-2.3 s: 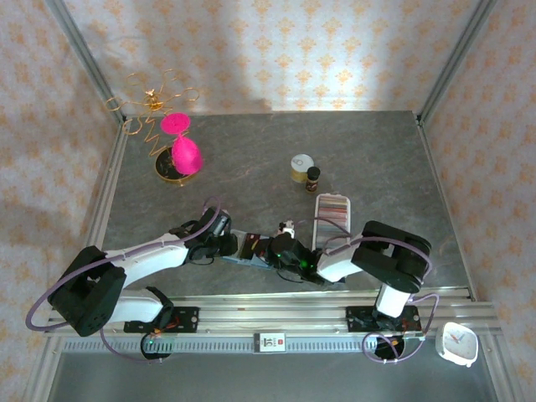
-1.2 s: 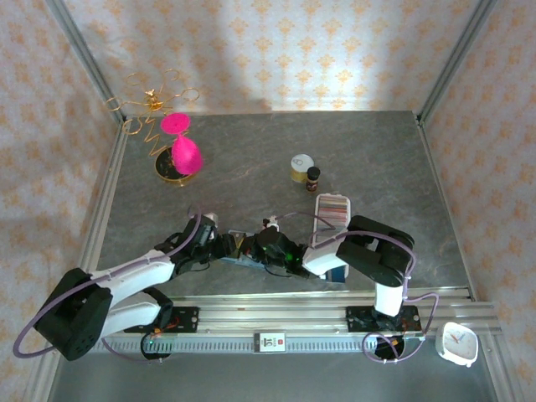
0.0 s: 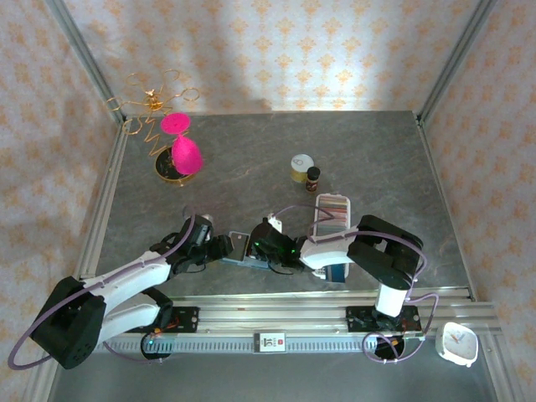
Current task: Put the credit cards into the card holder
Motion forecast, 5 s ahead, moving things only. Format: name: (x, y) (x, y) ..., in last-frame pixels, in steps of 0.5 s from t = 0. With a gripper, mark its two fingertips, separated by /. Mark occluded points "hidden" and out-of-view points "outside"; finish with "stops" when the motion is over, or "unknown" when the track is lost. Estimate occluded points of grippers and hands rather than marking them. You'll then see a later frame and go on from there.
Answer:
robot's left gripper: (217, 249)/(230, 245) (221, 250)/(233, 246) (226, 249)/(237, 245) (233, 244)/(243, 239) (237, 237)/(247, 234) (238, 237)/(245, 236) (234, 236)/(235, 236) (231, 234)/(232, 234) stops
robot's right gripper: (251, 246)/(251, 246) (250, 245)/(250, 245) (249, 245)/(250, 245) (250, 245)/(250, 245) (250, 245)/(250, 245) (250, 244)/(250, 245) (256, 240)/(261, 241) (270, 238)/(281, 239) (276, 241)/(286, 242) (278, 244)/(283, 245) (277, 244)/(277, 244)

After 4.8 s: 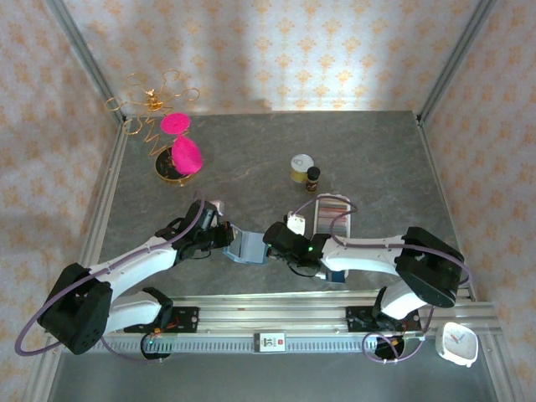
robot's left gripper: (231, 233)/(231, 233) (241, 240)/(251, 238) (253, 247)/(256, 247) (251, 249)/(251, 249) (249, 251)/(249, 251) (249, 251)/(249, 251) (245, 250)/(245, 250) (237, 249)/(237, 249) (240, 250)/(240, 250) stops
robot's right gripper: (277, 243)/(277, 243) (278, 245)/(278, 245) (277, 244)/(277, 244) (272, 243)/(272, 243) (263, 245)/(264, 245) (254, 246)/(255, 246) (254, 246)/(254, 246) (251, 247)/(251, 247) (253, 246)/(253, 246) stops

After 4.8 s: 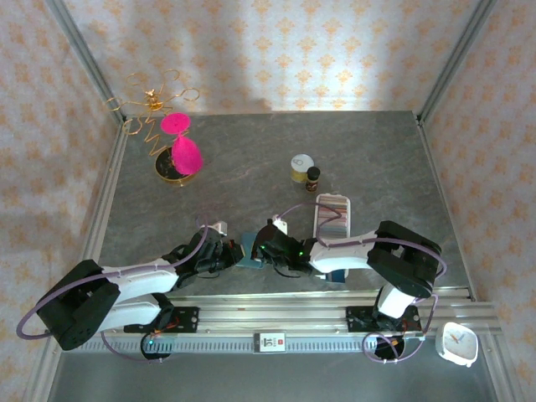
robot's left gripper: (243, 252)/(243, 252) (243, 252)/(243, 252) (243, 252)/(243, 252) (244, 252)/(244, 252) (244, 252)/(244, 252) (244, 252)/(244, 252) (244, 252)/(244, 252) (244, 252)/(244, 252) (237, 250)/(244, 248) (180, 210)/(207, 199) (127, 217)/(155, 199)
robot's right gripper: (255, 247)/(256, 248) (255, 248)/(255, 248) (251, 247)/(251, 247) (253, 246)/(254, 246) (257, 245)/(257, 245) (253, 244)/(253, 244) (254, 245)/(254, 245) (254, 245)/(254, 245) (248, 237)/(258, 239) (326, 176)/(349, 185) (368, 186)/(395, 194)

